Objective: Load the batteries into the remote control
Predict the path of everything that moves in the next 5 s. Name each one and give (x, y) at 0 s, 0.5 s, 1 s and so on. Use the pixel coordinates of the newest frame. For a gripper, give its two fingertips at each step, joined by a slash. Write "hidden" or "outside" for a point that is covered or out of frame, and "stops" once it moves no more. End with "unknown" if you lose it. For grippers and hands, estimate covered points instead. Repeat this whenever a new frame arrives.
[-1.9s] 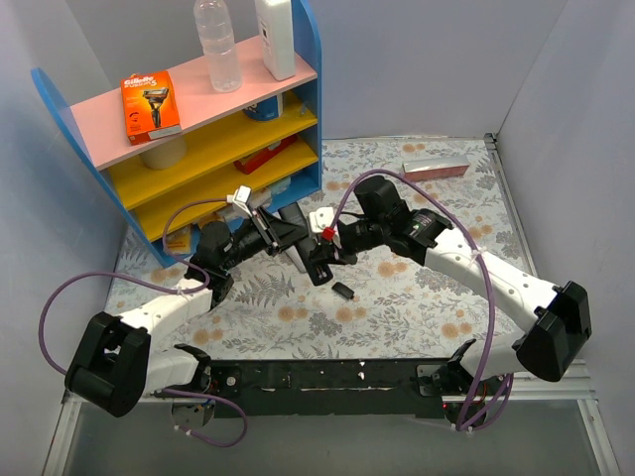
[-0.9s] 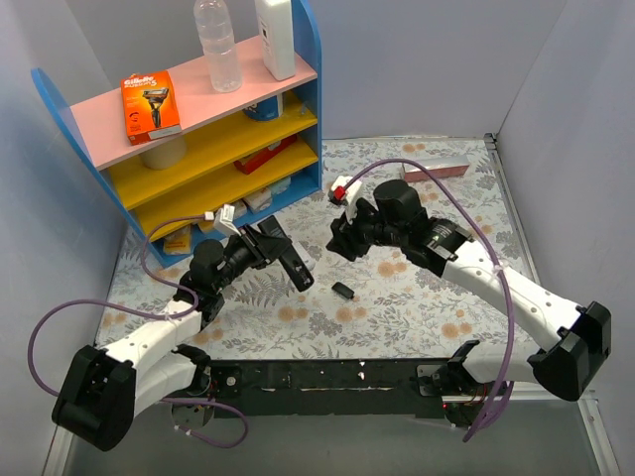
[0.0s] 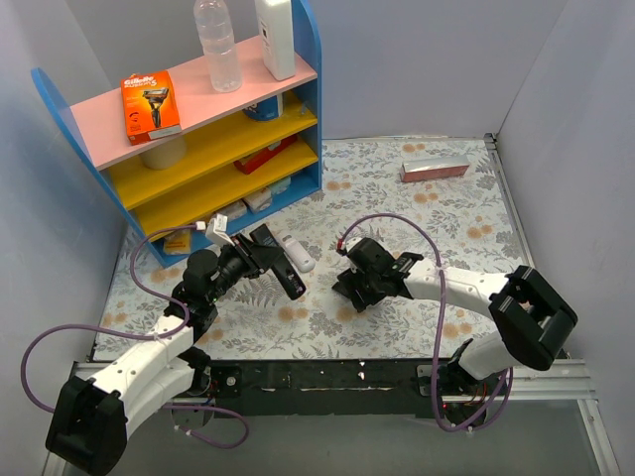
black remote control: (278, 262) (278, 262) (278, 262) (278, 262) (279, 261) (284, 260) (286, 259) (285, 259) (284, 261) (280, 262) (266, 266)
small black battery cover: (343, 291) (340, 288) (338, 278) stops
robot's left gripper: (278, 248)/(281, 247) (278, 249)/(281, 248) (277, 248)/(280, 247) (277, 248)/(280, 247) (279, 247)/(282, 246) (287, 245)/(289, 246) (291, 245)/(292, 246) (290, 245)/(292, 246) (289, 247)/(290, 249) (281, 247)/(283, 247) (261, 254)/(265, 253)
robot's right gripper: (355, 304)/(373, 292) (353, 295)/(373, 284) (354, 275)/(374, 266) (361, 264)/(381, 256) (329, 265)/(347, 258) (304, 272)/(313, 256) (299, 283)/(305, 267) (293, 280)/(296, 273) (294, 280)/(296, 275) (292, 268)/(305, 256) (316, 257)/(343, 254)

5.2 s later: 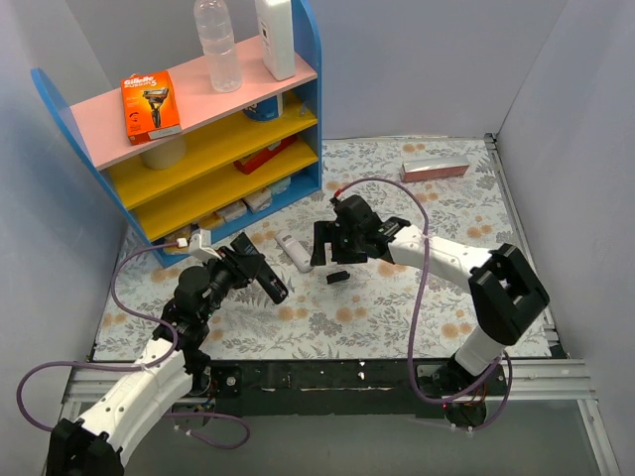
black remote control: (259, 268) (258, 269) (257, 269) (257, 269) (258, 269) (259, 269) (261, 270) (267, 268) (274, 264) (279, 251) (279, 237)
small black battery cover: (338, 278) (338, 278) (339, 279) (345, 282) (354, 284) (354, 284) (354, 284) (354, 284) (354, 284) hidden (313, 238)
robot's left gripper: (258, 255)/(261, 254) (255, 256)/(259, 255) (255, 256)/(259, 255) (255, 256)/(259, 255) (256, 255)/(260, 254) (258, 256)/(261, 255) (259, 256)/(262, 255) (264, 256)/(267, 255) (274, 252)/(276, 251) (279, 235)/(280, 233) (274, 222)/(275, 220)
robot's right gripper: (313, 262)/(340, 261) (303, 269)/(329, 267) (299, 280)/(325, 275) (313, 293)/(339, 285) (321, 286)/(349, 276) (338, 273)/(360, 266) (344, 278)/(359, 273) (347, 278)/(355, 275) (345, 263)/(353, 260) (320, 230)/(328, 225) (302, 235)/(309, 228)

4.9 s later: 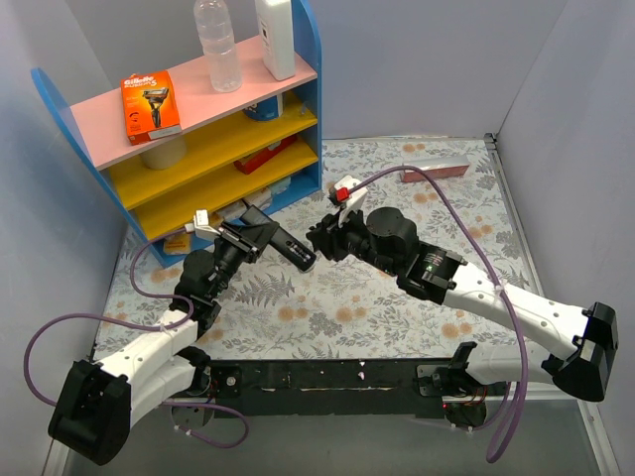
small black battery cover: (314, 237) (311, 240) (309, 243) (307, 245) (305, 246) (303, 248) (302, 249) (301, 252) (301, 254) (303, 256) (305, 258)
robot's right gripper: (308, 233)/(316, 226) (298, 242)/(305, 234) (301, 242)/(308, 234) (300, 240)/(307, 232) (300, 241)/(307, 233) (299, 243)/(306, 235) (297, 244)/(304, 236) (297, 246)/(304, 237) (296, 248)/(304, 238) (293, 258)/(311, 236) (300, 243)/(323, 222)

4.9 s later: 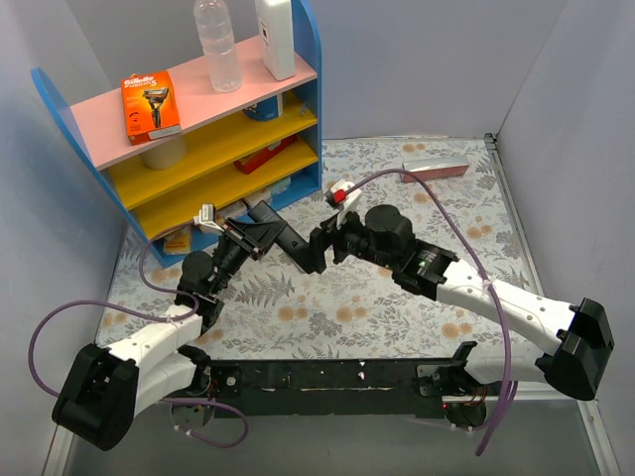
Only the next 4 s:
black remote control: (284, 237) (291, 237) (297, 237) (304, 233) (343, 241) (353, 245) stops
small black battery cover: (305, 258) (311, 262) (314, 264) (321, 259) (352, 264) hidden hidden hidden hidden
robot's left gripper: (285, 222)/(285, 220) (291, 220)/(291, 219) (299, 220)/(299, 220) (300, 220)/(301, 225) (249, 220)/(273, 215) (206, 229)/(237, 217) (172, 234)/(203, 211) (131, 209)/(165, 183) (115, 195)/(151, 168)
robot's right gripper: (297, 248)/(320, 225) (301, 248)/(315, 236) (302, 251)/(306, 247) (309, 248)/(311, 246) (348, 249)/(352, 249) (350, 254)/(355, 256) (376, 243)/(399, 250) (458, 185)/(497, 194) (499, 182)/(546, 193)

